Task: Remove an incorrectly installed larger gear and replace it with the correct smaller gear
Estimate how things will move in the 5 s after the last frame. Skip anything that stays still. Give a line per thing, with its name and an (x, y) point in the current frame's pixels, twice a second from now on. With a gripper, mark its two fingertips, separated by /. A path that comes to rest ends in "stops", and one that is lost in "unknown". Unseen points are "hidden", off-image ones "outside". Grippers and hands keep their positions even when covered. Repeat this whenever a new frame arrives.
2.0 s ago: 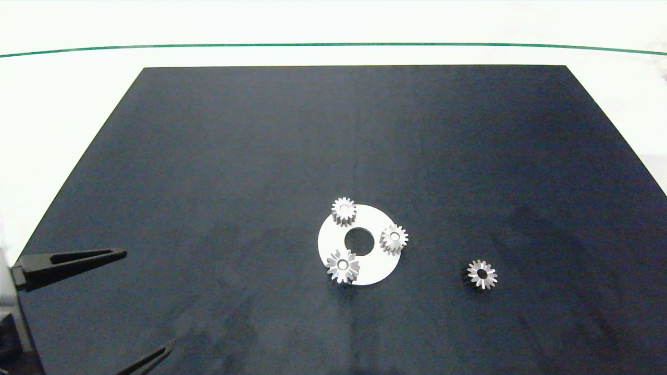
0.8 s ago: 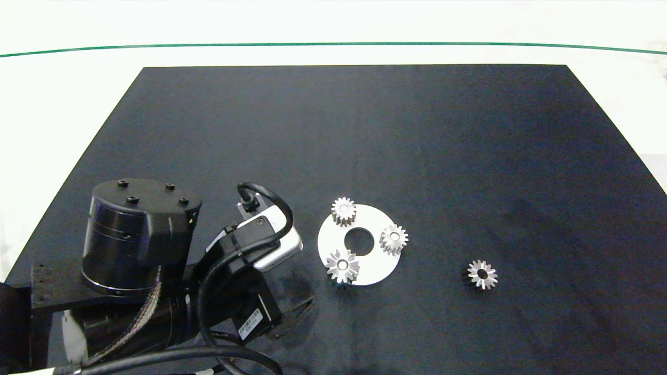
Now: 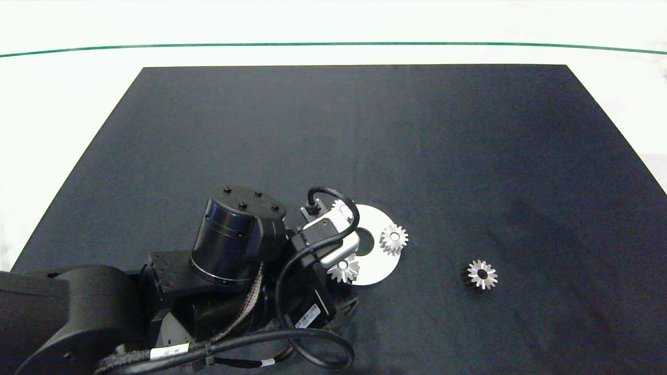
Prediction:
larger silver gear: (343, 267) (343, 267) (343, 267) (343, 267) (343, 267) (344, 269) (346, 276) (349, 280) (351, 275) (353, 269) (305, 252)
robot's left gripper: (318, 239)/(353, 299) (326, 241)/(361, 298) (332, 242)/(364, 295) (334, 247)/(361, 292) (338, 249)/(360, 284) (341, 256)/(357, 283) (341, 265)/(352, 284) (345, 279)/(356, 297) (350, 275)/(361, 293) (350, 261)/(363, 280) (311, 222)/(325, 237)

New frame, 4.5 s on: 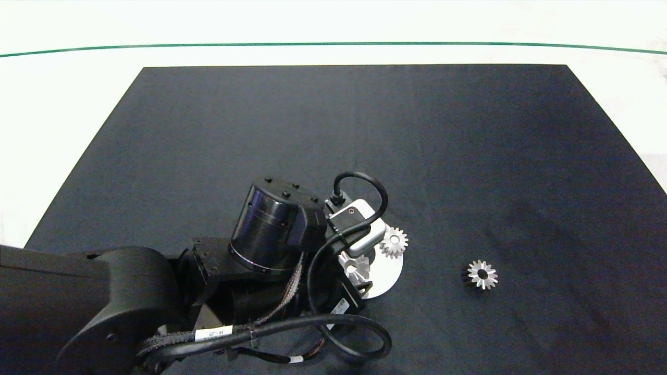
larger silver gear: (353, 269) (302, 251) (251, 234) (241, 239) (237, 249) stops
robot's left gripper: (350, 259)/(363, 278) (306, 221)/(320, 235) (248, 225)/(261, 238) (234, 236)/(248, 249) (220, 234)/(260, 273) (215, 225)/(258, 263) (181, 202)/(234, 241) (68, 160)/(149, 193) outside/(34, 133) outside outside
robot's right gripper: outside outside outside outside outside (661, 242)/outside (576, 268)/(628, 228) (537, 306)/(583, 256) (501, 286)/(545, 241) (470, 296)/(508, 250) (454, 291)/(492, 249)

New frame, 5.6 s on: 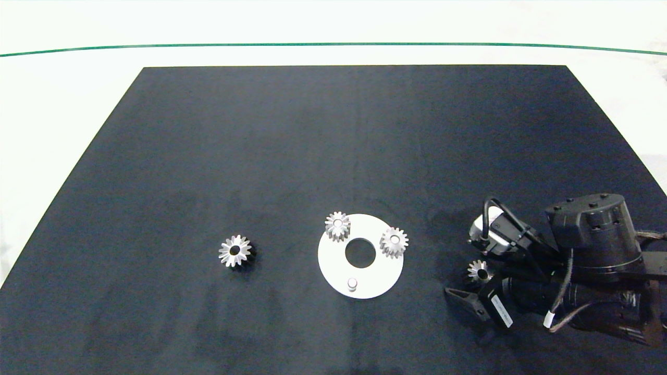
smaller silver gear: (482, 275) (482, 275) (482, 275) (482, 274) (482, 274) (481, 269) (465, 264) (435, 266) (401, 273) (370, 278) (360, 279)
robot's right gripper: (454, 284)/(488, 252) (464, 283)/(491, 257) (470, 281)/(492, 261) (473, 278)/(488, 264) (476, 275)/(485, 267) (475, 268)/(485, 259) (457, 265)/(466, 253) (428, 265)/(437, 252) (387, 277)/(395, 263) (365, 280)/(372, 267) (356, 281)/(364, 268)

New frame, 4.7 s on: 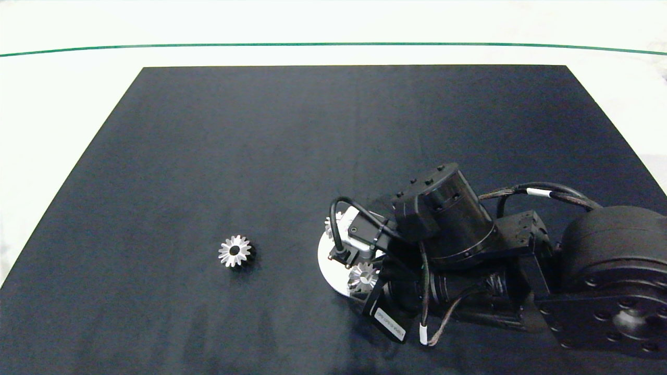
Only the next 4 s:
smaller silver gear: (364, 278) (357, 279) (352, 281) stops
robot's right gripper: (360, 281)/(368, 268) (353, 282)/(360, 269) (348, 285)/(356, 272) (352, 283)/(360, 270) (349, 284)/(356, 271) (334, 306)/(368, 249) (333, 304)/(368, 247) (333, 276)/(377, 219) (422, 175)/(490, 133)

